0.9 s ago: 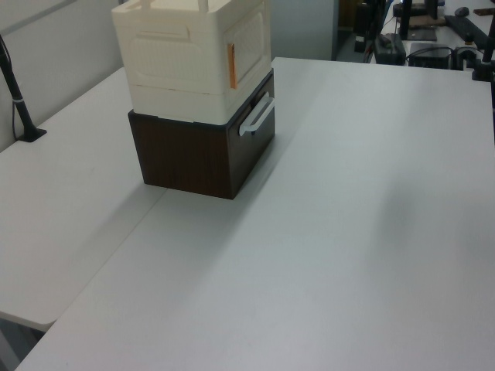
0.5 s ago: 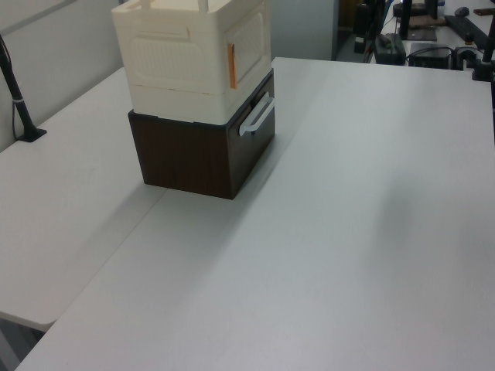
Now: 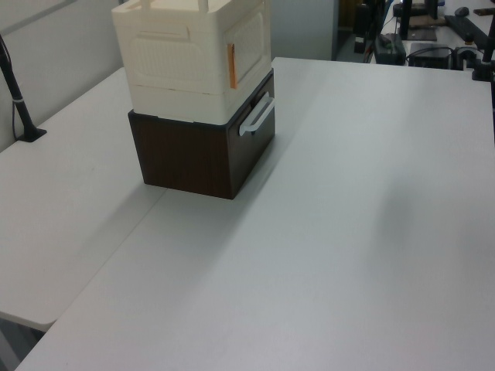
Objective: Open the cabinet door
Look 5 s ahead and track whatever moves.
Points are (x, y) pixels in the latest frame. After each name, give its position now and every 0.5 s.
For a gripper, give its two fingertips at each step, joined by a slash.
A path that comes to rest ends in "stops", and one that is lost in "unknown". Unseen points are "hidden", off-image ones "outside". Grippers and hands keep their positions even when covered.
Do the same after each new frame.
gripper: (371, 40)/(359, 53) (368, 40)/(363, 54) (359, 32)/(360, 47) (330, 25)/(329, 37) (285, 31)/(281, 36) (255, 37)/(252, 41) (247, 46)/(243, 51) (240, 54)/(236, 59) (234, 51)/(230, 55) (232, 53)/(230, 55) (235, 53)/(234, 55)

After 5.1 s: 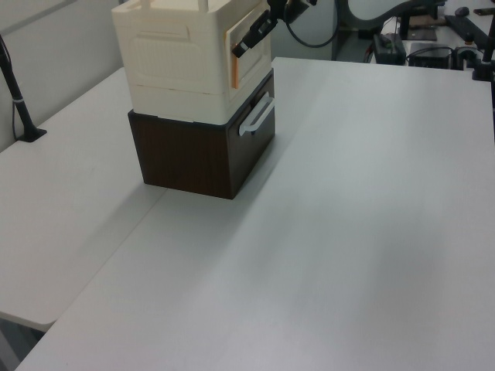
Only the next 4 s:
cream cabinet door with orange handle: (248, 47) (255, 48) (269, 45) (287, 40) (307, 31) (312, 26) stops
gripper: (237, 53)/(236, 55) (250, 53)/(249, 55) (274, 51)/(271, 55) (317, 39)/(312, 49) (361, 17)/(355, 30) outside/(384, 10) outside/(392, 9) (383, 25)/(377, 36) (376, 36)/(370, 48)

